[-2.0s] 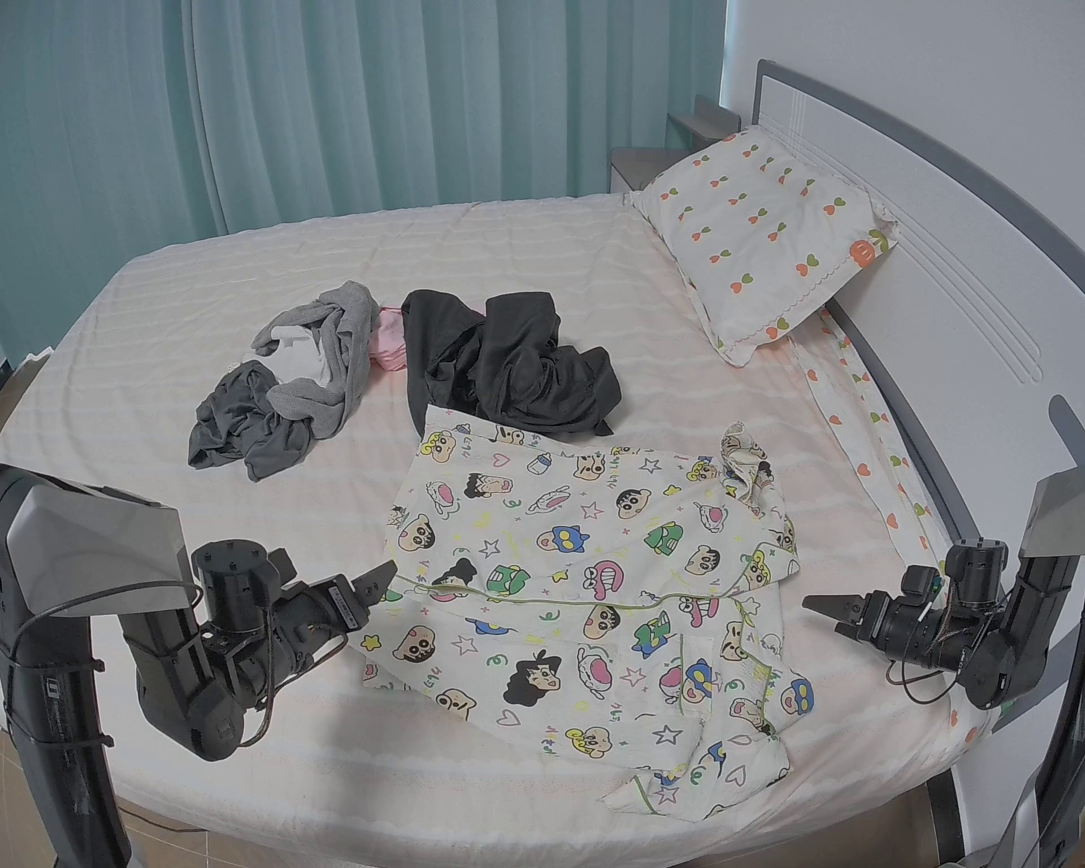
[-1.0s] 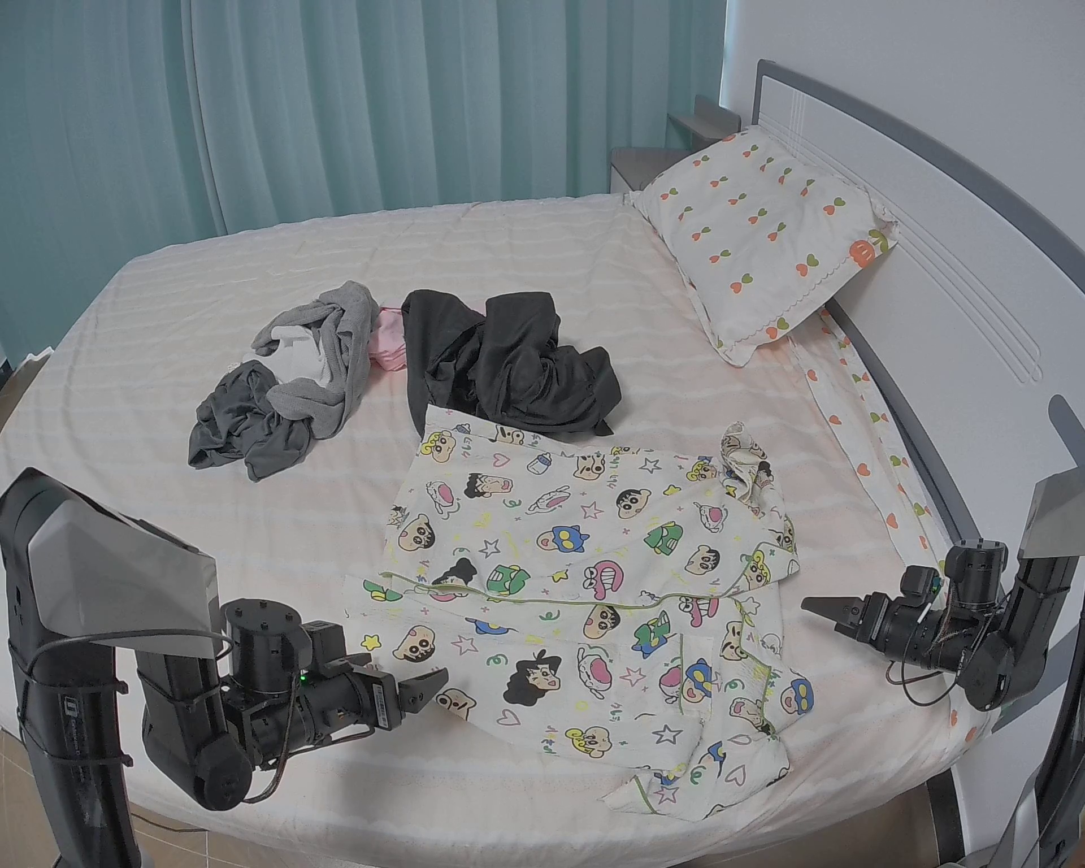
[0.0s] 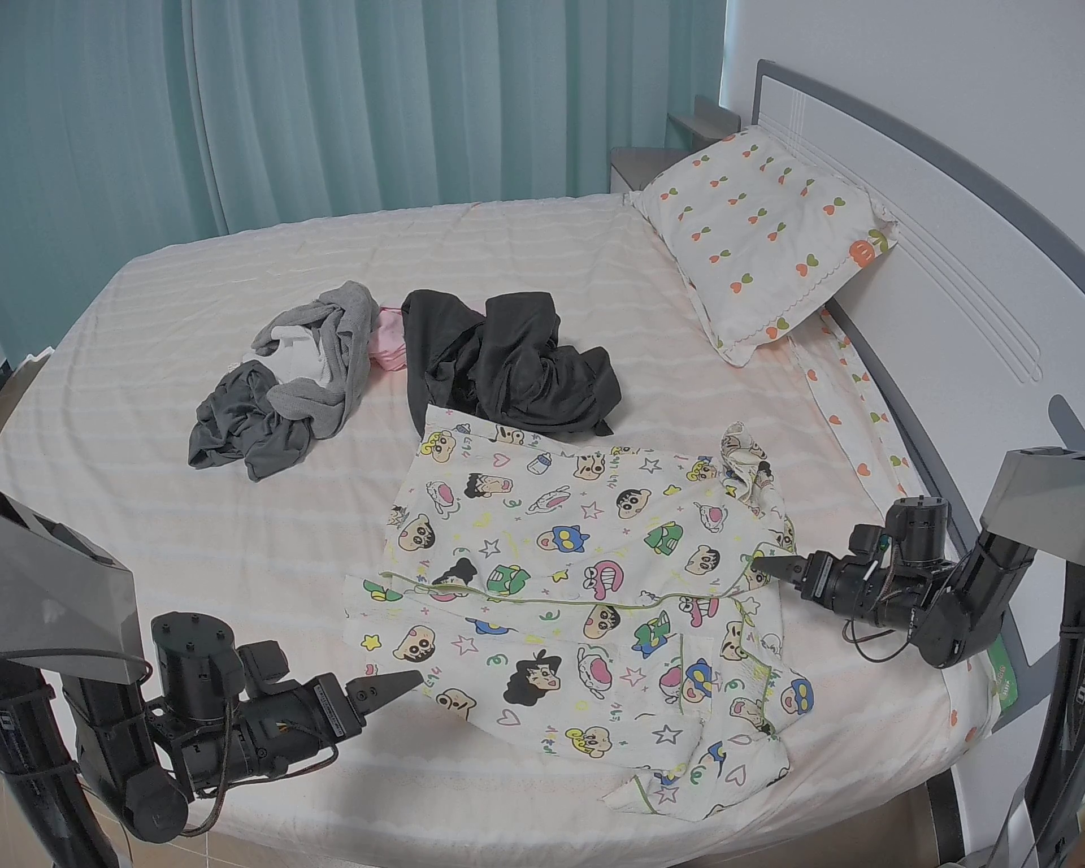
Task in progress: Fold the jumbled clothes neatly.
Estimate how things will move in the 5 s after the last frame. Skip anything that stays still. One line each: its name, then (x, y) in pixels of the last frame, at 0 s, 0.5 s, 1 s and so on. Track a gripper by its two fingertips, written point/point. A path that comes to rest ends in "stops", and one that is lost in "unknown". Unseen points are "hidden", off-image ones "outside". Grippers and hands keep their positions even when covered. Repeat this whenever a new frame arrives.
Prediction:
robot's right gripper: (755, 563)/(797, 587) (697, 608)/(747, 622) (614, 639)/(678, 640) (655, 664)/(719, 669) (722, 677)/(780, 691) (675, 765)/(740, 762) (750, 699)/(806, 715) (790, 620)/(844, 641) (750, 645)/(816, 647) (716, 652)/(785, 653) (693, 655)/(759, 658)

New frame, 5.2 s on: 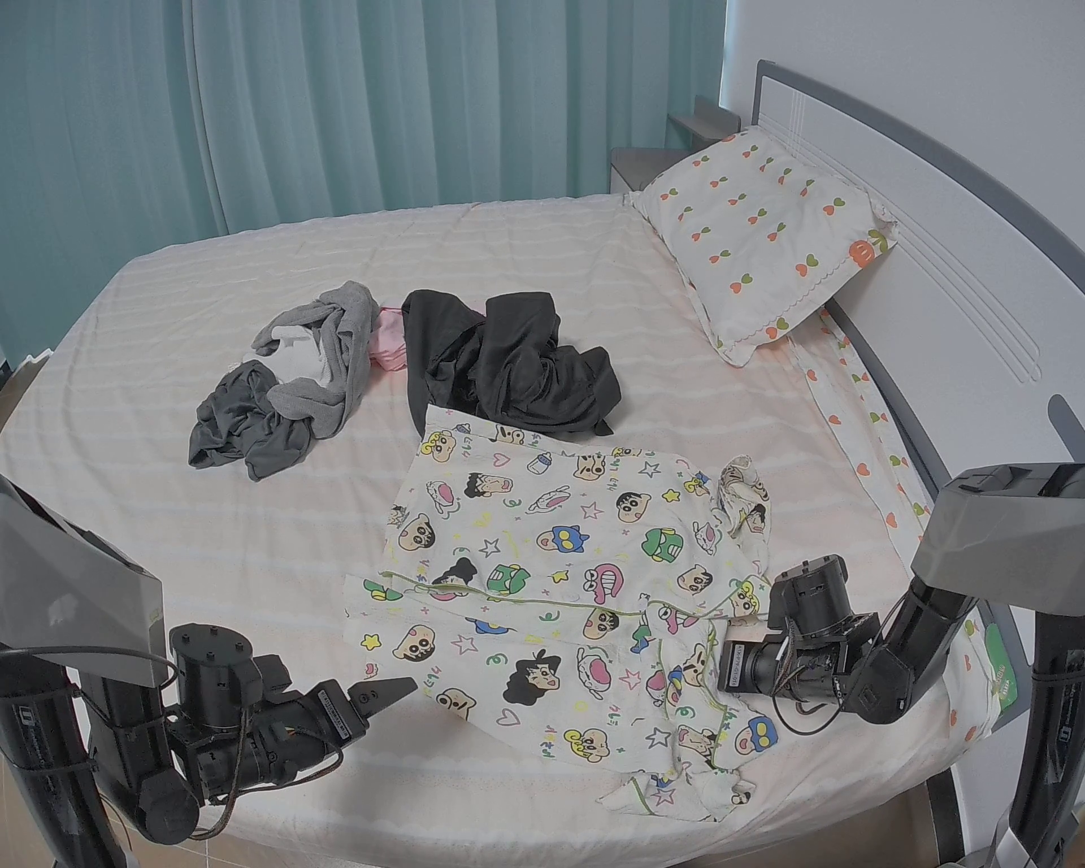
robot's right gripper: (714, 663)/(735, 664) (735, 662)/(738, 663) (727, 645)/(749, 650) (672, 647)/(738, 659) (703, 666)/(707, 667) (769, 606)/(773, 606) (803, 569)/(808, 569) (797, 592)/(834, 585) (792, 589)/(857, 594) (819, 587)/(858, 625) (817, 575)/(846, 634)

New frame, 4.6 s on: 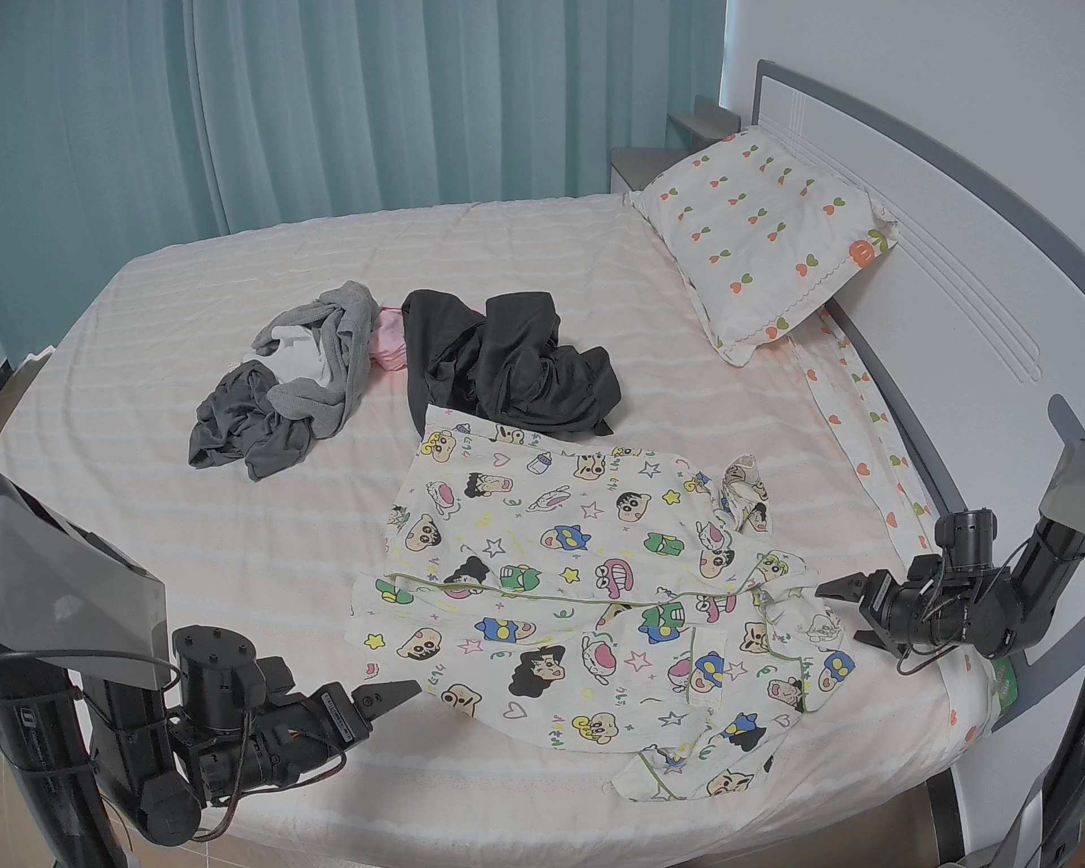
robot's right gripper: (819, 592)/(856, 634) (819, 567)/(847, 626) (840, 513)/(862, 573) (776, 549)/(802, 599) (717, 612)/(753, 653) (720, 633)/(760, 668) (774, 585)/(817, 617) (775, 636)/(826, 654) (805, 629)/(856, 645) (799, 622)/(840, 644) (800, 640)/(823, 654)

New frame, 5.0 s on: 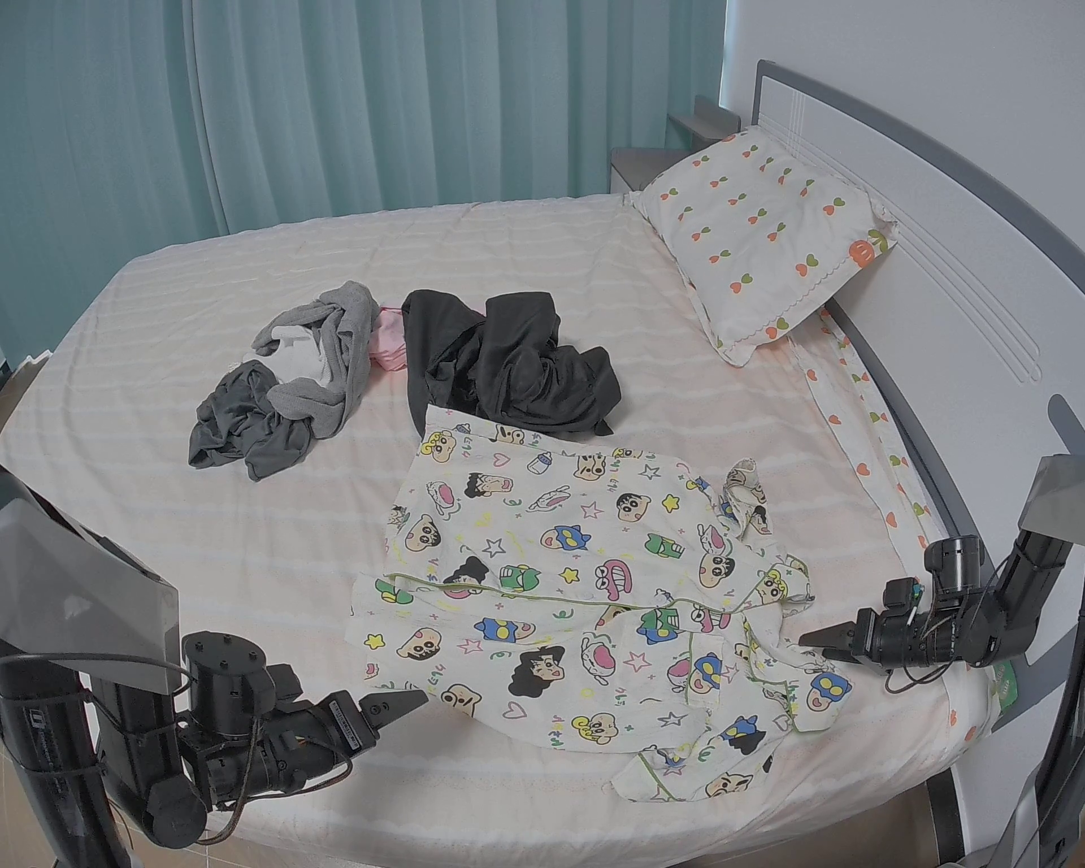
robot's right gripper: (800, 640)/(823, 654) (813, 645)/(814, 646) (838, 626)/(838, 627) (845, 614)/(847, 616) (804, 622)/(831, 646) (809, 641)/(810, 643) (843, 606)/(844, 607) (868, 599)/(869, 600) (886, 626)/(888, 626) (867, 629)/(908, 637) (869, 583)/(919, 610)

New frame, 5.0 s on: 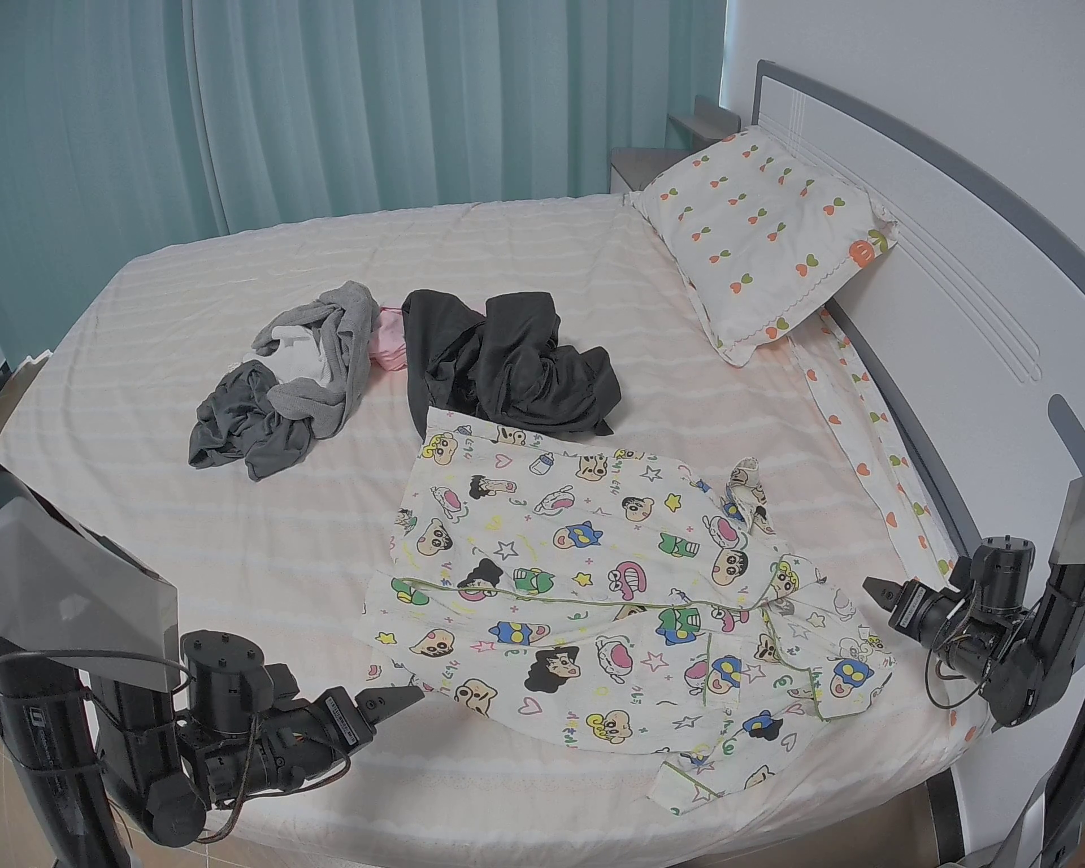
robot's left gripper: (366, 732)/(418, 693) (337, 700)/(382, 647) (362, 690)/(407, 637) (356, 708)/(403, 658) (373, 685)/(417, 638) (371, 669)/(373, 667) (355, 709)/(358, 708) (343, 711)/(346, 709) (350, 661)/(404, 626) (383, 646)/(427, 621) (379, 678)/(382, 677)
robot's right gripper: (869, 583)/(919, 610) (849, 585)/(894, 628) (827, 586)/(874, 629) (806, 612)/(858, 649) (799, 619)/(854, 655) (797, 620)/(853, 656) (799, 619)/(854, 655) (798, 620)/(853, 655) (785, 630)/(843, 664) (774, 641)/(834, 671) (774, 640)/(834, 671)

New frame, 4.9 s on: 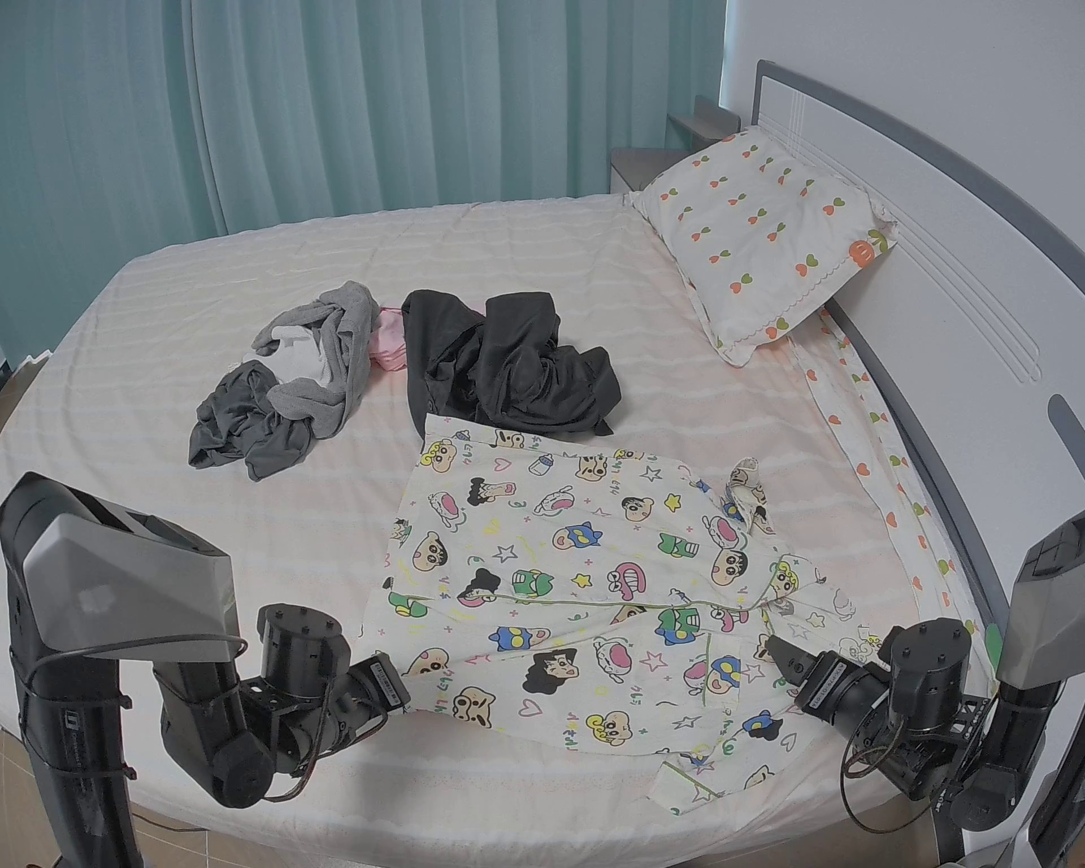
cartoon-print pajama shirt: (610, 605) (609, 605) (609, 605) (609, 605) (608, 606) (607, 610) (598, 625) (591, 637) (585, 644) stops
robot's left gripper: (389, 671)/(392, 669) (355, 703)/(358, 703) (330, 674)/(380, 663) (334, 696)/(399, 717) (376, 690)/(424, 707) (389, 708)/(392, 710) (338, 741)/(341, 744) (324, 772)/(327, 774) (296, 788)/(336, 822) (282, 761)/(337, 775) (277, 707)/(299, 650)
robot's right gripper: (774, 641)/(834, 671) (775, 640)/(835, 671) (776, 639)/(835, 671) (776, 639)/(835, 671) (775, 640)/(835, 672) (775, 641)/(834, 673) (775, 641)/(834, 673) (775, 641)/(834, 673) (775, 641)/(834, 673) (785, 623)/(846, 649) (811, 522)/(859, 555)

